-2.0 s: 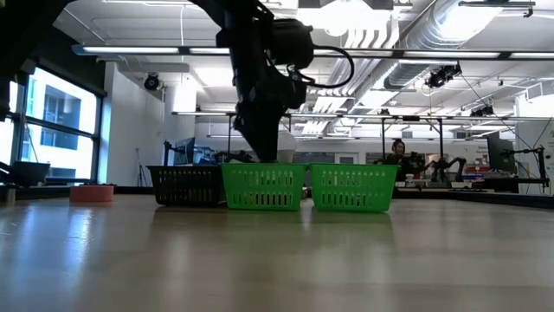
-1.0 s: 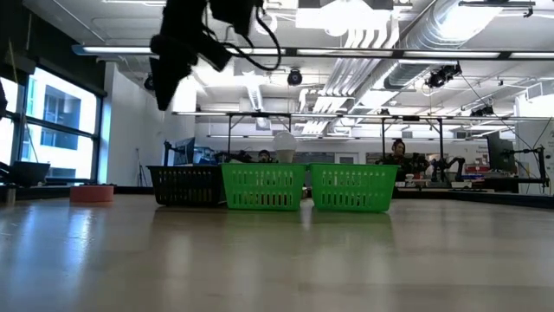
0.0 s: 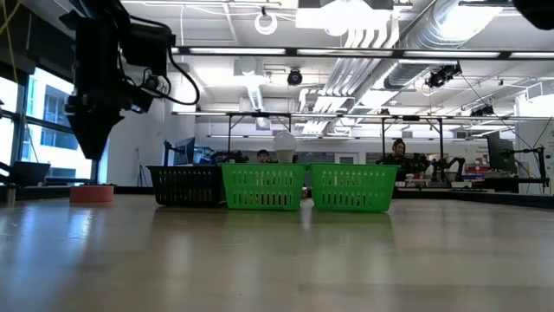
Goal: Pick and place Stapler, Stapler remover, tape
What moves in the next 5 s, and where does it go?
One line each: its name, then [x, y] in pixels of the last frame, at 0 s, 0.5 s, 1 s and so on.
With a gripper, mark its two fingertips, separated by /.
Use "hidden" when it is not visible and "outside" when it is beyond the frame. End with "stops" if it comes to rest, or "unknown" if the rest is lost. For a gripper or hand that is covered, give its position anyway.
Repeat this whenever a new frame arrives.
red tape roll: [92, 193] [92, 193] [92, 193] [94, 193] [95, 193] [95, 193] [95, 193] [108, 189] [121, 184] [145, 157] [173, 125]
robot's left gripper: [89, 157]/[95, 159] [98, 160]/[108, 160] [96, 179]/[108, 177] [96, 184]/[107, 187] [96, 184]/[106, 187] [97, 182]/[106, 186] [100, 181]/[109, 186] [97, 198]/[104, 200] [121, 194]/[124, 193] [157, 144]/[159, 142] [181, 110]/[182, 106]
robot's right gripper: outside outside/[504, 12] outside/[514, 12] outside/[501, 16] outside/[480, 28] stops

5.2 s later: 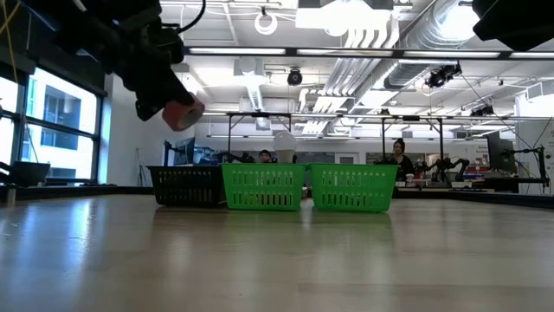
red tape roll: [183, 112] [188, 122] [193, 132] [198, 145] [203, 162] [209, 179] stops
robot's left gripper: [192, 109]/[192, 104] [205, 135]/[205, 132] [206, 134]/[206, 130] [199, 145]/[200, 142] [202, 142]/[207, 131] [204, 127]/[195, 100] [70, 144]/outside outside outside outside outside
robot's right gripper: outside/[482, 27] outside/[481, 28] outside/[481, 29] [545, 20]/[484, 58] [542, 55]/[481, 85] [552, 54]/[486, 86] [541, 56]/[478, 82] [447, 52]/[410, 73] [439, 33]/[403, 62] outside/[431, 23] outside

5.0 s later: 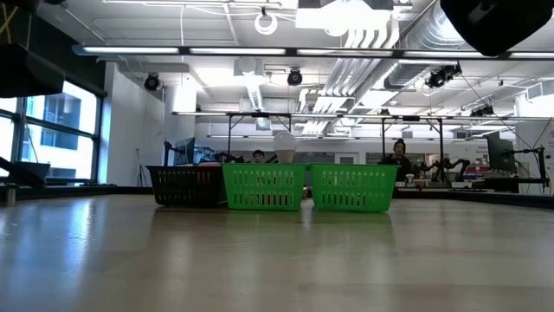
dark staple remover: hidden hidden hidden hidden hidden hidden hidden hidden hidden [239, 61] [341, 17]
robot's left gripper: outside outside outside outside outside outside outside outside [88, 165]/[73, 174] [277, 59]/[276, 61] outside

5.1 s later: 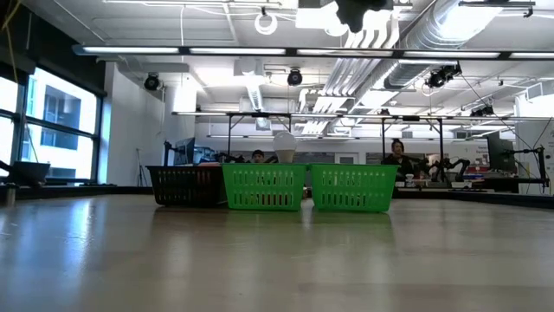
dark staple remover: [361, 9] [360, 21] [360, 33] [359, 45] [359, 47] [356, 51] [353, 52] [354, 48] [357, 42] [355, 43] [354, 48]
robot's left gripper: [380, 6]/[381, 4] [383, 48]/[383, 54] [380, 40]/[378, 48] [376, 44]/[374, 51] [376, 45]/[374, 52] [375, 47]/[373, 54] [374, 49]/[372, 56] [375, 49]/[373, 55] [377, 46]/[375, 52] [378, 47]/[376, 53] [378, 51]/[376, 57]
robot's right gripper: outside outside [398, 4]/[390, 10] [394, 22]/[390, 20] [388, 37]/[384, 36] [381, 44]/[379, 43] [380, 44]/[379, 43] [380, 41]/[378, 40] [384, 26]/[380, 27] [389, 23]/[383, 24] [391, 12]/[384, 15]

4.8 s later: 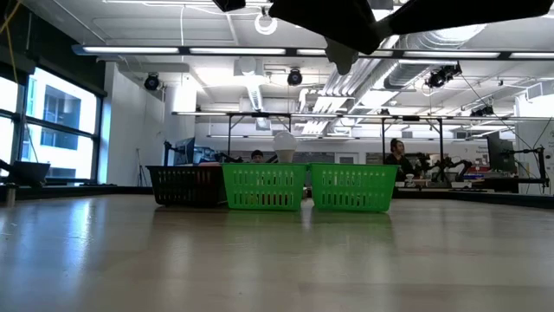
dark staple remover: [355, 45] [353, 53] [351, 54] [351, 54] [349, 56] [350, 57] [349, 57] [347, 58] [344, 60] [346, 58] [353, 53]
robot's left gripper: [378, 48]/[376, 54] [373, 55]/[370, 61] [371, 55]/[368, 61] [370, 56]/[367, 62] [372, 55]/[369, 61] [370, 57]/[366, 62] [369, 57]/[365, 63] [368, 58]/[365, 64] [365, 60]/[362, 66] [370, 55]/[368, 60] [382, 44]/[383, 48]
robot's right gripper: [389, 23]/[383, 24] [397, 12]/[388, 15] [396, 29]/[390, 28] [393, 44]/[387, 42] [389, 52]/[381, 52] [387, 49]/[377, 49] [386, 35]/[377, 36] [379, 39]/[371, 39] stops

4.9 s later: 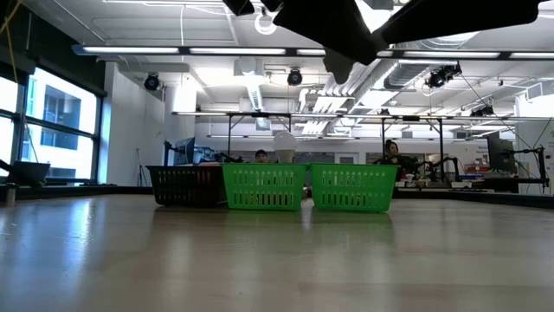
dark staple remover: [351, 54] [357, 49] [362, 44] [364, 41] [363, 41] [357, 63] [356, 111] [356, 163] [357, 195] stops
robot's left gripper: [379, 47]/[379, 52] [388, 38]/[392, 39] [397, 26]/[402, 24] [400, 23]/[404, 21] [394, 29]/[398, 28] [387, 16]/[413, 11] [365, 26]/[386, 32] [362, 31]/[381, 39] [352, 39]/[370, 49] [318, 52]/[331, 71] [319, 55]/[332, 73]
robot's right gripper: [376, 42]/[369, 43] [374, 42]/[369, 41] [376, 39]/[372, 38] [380, 34]/[376, 34] [380, 35]/[377, 35] [376, 42]/[374, 41] [389, 97]/[391, 94] [375, 131]/[377, 127] [367, 145]/[376, 131] [431, 107]/[434, 106] outside

